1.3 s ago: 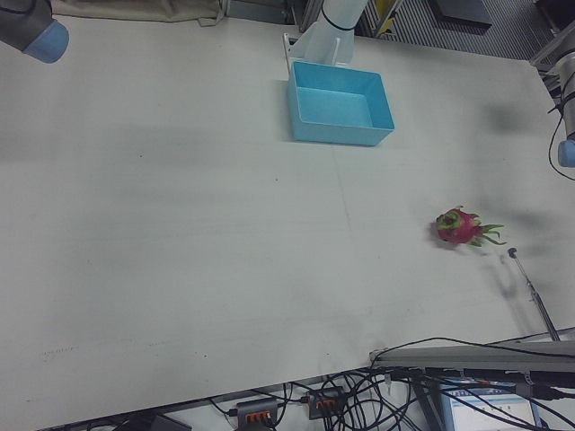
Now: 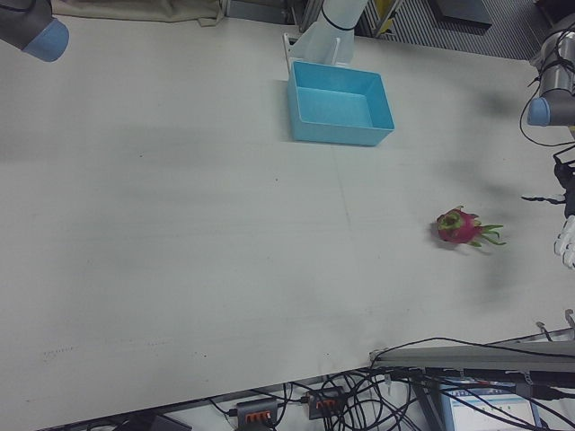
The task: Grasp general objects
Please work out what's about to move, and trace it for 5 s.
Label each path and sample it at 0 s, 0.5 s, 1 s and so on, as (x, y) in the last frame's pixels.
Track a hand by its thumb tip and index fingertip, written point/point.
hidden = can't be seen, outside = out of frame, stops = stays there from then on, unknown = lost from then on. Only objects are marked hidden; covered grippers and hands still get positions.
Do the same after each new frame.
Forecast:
pink dragon fruit: (461, 227) (461, 227) (461, 227) (461, 227) (461, 227) (459, 228) (456, 222) (445, 192) (433, 162) (415, 130) (391, 100)
white five-fingered robot hand: (522, 198)/(557, 253) (495, 198)/(510, 243) (469, 199)/(463, 232) (464, 204)/(452, 240) (461, 209)/(444, 249) (457, 211)/(446, 249) (452, 205)/(445, 242) (444, 174)/(432, 210) (436, 144)/(419, 178) (420, 113)/(398, 146) (397, 85)/(372, 115)

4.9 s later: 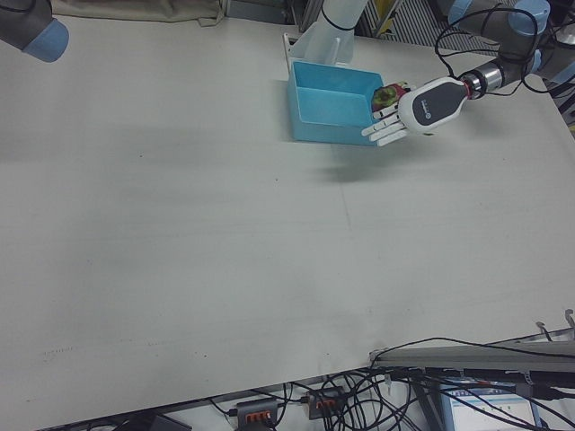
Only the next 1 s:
pink dragon fruit: (393, 101) (379, 96) (361, 101)
white five-fingered robot hand: (399, 85)/(374, 116) (388, 78)/(361, 110) (385, 68)/(347, 110)

